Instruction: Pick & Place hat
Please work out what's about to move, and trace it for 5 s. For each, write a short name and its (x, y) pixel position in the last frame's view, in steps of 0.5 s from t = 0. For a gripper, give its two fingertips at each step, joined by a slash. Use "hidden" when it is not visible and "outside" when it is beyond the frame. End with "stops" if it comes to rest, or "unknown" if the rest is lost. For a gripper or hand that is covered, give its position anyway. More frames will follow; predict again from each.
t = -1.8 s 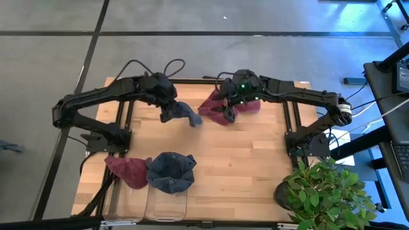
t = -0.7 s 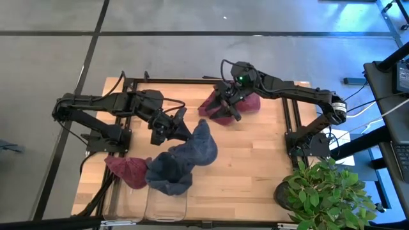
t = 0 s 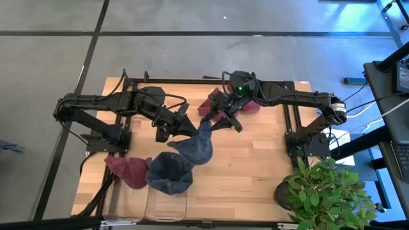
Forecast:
blue cap: (195, 145) (195, 147) (199, 140) (207, 125) (208, 122) (207, 123) (201, 124) (194, 124) (180, 158) (169, 192) (167, 197)
robot's left gripper: (198, 134)/(196, 136) (200, 133)/(198, 135) (202, 126)/(199, 132) (194, 102)/(193, 114) (194, 103)/(194, 114) (197, 109)/(197, 117) (197, 112)/(197, 112) (189, 112)/(189, 112) (172, 143)/(172, 143) (156, 196)/(156, 196) (164, 195)/(164, 195)
robot's right gripper: (209, 130)/(203, 123) (206, 128)/(206, 127) (208, 125)/(208, 125) (211, 116)/(211, 116) (210, 114)/(210, 114) (209, 112)/(209, 112) (209, 113)/(209, 112) (216, 107)/(216, 99) (229, 105)/(233, 97) (232, 107)/(237, 100) (232, 110)/(236, 103)

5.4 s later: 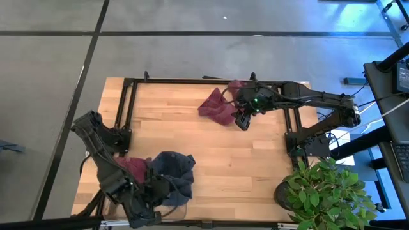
maroon cap: (218, 108) (218, 108) (218, 108) (218, 108) (218, 108) (218, 108) (218, 108) (218, 108) (217, 108) (215, 105) (210, 99)
robot's left gripper: (168, 197)/(168, 197) (167, 191)/(167, 192) (163, 174)/(164, 179) (162, 150)/(163, 159) (163, 104)/(166, 113) (186, 100)/(187, 107) (187, 90)/(188, 97) stops
robot's right gripper: (231, 115)/(235, 108) (231, 115)/(235, 108) (232, 115)/(235, 108) (232, 112)/(237, 105) (223, 112)/(230, 108) (222, 113)/(227, 110) (229, 123)/(235, 123) (230, 120)/(235, 120) (229, 120)/(236, 120) (224, 117)/(230, 118) (223, 111)/(223, 111)

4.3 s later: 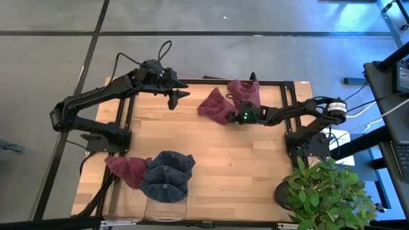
maroon cap: (217, 107) (212, 102) (208, 96) (203, 90) (198, 87) (196, 88) (195, 89) (195, 90) (195, 92) (177, 98) (153, 124)
robot's left gripper: (188, 87)/(190, 94) (188, 88)/(190, 94) (186, 86)/(190, 91) (178, 80)/(181, 85) (179, 84)/(180, 89) (175, 81)/(176, 86) (178, 81)/(178, 87) (180, 87)/(179, 91) (180, 89)/(180, 90) (172, 88)/(172, 89) (154, 117)/(153, 117)
robot's right gripper: (226, 117)/(233, 118) (224, 115)/(226, 115) (219, 114)/(219, 114) (214, 108)/(214, 108) (210, 107)/(210, 106) (210, 108)/(210, 108) (209, 110)/(209, 109) (209, 110)/(209, 109) (209, 110)/(209, 110) (210, 112)/(212, 106) (222, 115)/(225, 110)

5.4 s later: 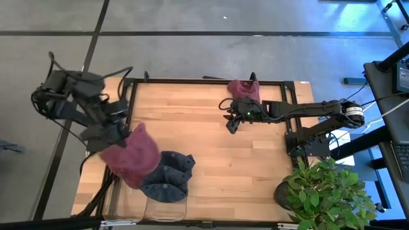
maroon cap: (132, 152) (121, 165) (122, 175) (123, 181) (125, 181) (125, 182) (126, 182) (123, 181) stops
robot's left gripper: (128, 146)/(127, 146) (111, 167)/(111, 168) (118, 187)/(118, 188) (120, 187)/(120, 188) (124, 181)/(124, 182) (121, 172)/(121, 173) (125, 168)/(125, 170) (129, 164)/(130, 167) (134, 152)/(136, 160) (158, 121)/(160, 128) (178, 81)/(180, 88)
robot's right gripper: (224, 116)/(227, 112) (225, 116)/(229, 113) (225, 117)/(229, 113) (225, 118)/(228, 114) (225, 118)/(228, 114) (225, 118)/(228, 114) (225, 118)/(228, 114) (225, 118)/(228, 114) (225, 118)/(228, 114) (226, 111)/(230, 110) (232, 104)/(237, 104)

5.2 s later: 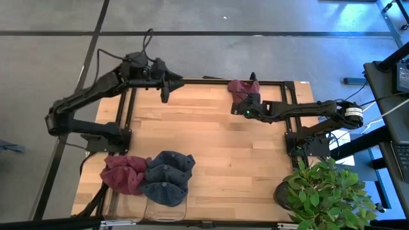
maroon cap: (245, 96) (245, 96) (245, 96) (245, 96) (245, 96) (246, 96) (246, 96) (238, 93) (225, 89) (218, 89) (215, 90)
robot's left gripper: (183, 79)/(184, 85) (182, 65)/(184, 71) (182, 64)/(184, 71) (181, 65)/(183, 72) (181, 65)/(183, 72) (181, 65)/(183, 72) (181, 65)/(183, 72) (181, 66)/(183, 72) (183, 72)/(186, 79) (187, 90)/(191, 95) (191, 92)/(193, 98)
robot's right gripper: (237, 107)/(242, 107) (240, 110)/(245, 111) (243, 109)/(250, 112) (243, 113)/(252, 117) (240, 111)/(247, 117) (244, 106)/(250, 112) (249, 103)/(253, 108) (249, 101)/(249, 102) (231, 99)/(231, 99) (234, 104)/(235, 104) (234, 108)/(234, 108)

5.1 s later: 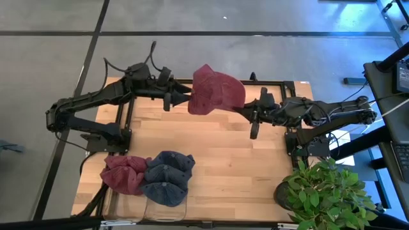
maroon cap: (215, 91) (211, 91) (210, 91) (208, 98) (174, 119) (141, 153) (127, 182) (123, 193) stops
robot's left gripper: (193, 91)/(193, 98) (194, 87)/(194, 94) (194, 89)/(193, 93) (193, 95)/(193, 96) (179, 111)/(179, 112) (149, 144)/(148, 144) (118, 183)/(118, 183) (107, 204)/(107, 205) (118, 200)/(118, 202) (121, 193)/(121, 194) (121, 187)/(121, 191)
robot's right gripper: (234, 108)/(234, 107) (230, 109)/(230, 108) (229, 108)/(229, 107) (229, 109)/(230, 106) (232, 113)/(236, 104) (231, 112)/(237, 104) (227, 114)/(233, 108) (222, 122)/(229, 118) (215, 125)/(222, 121) stops

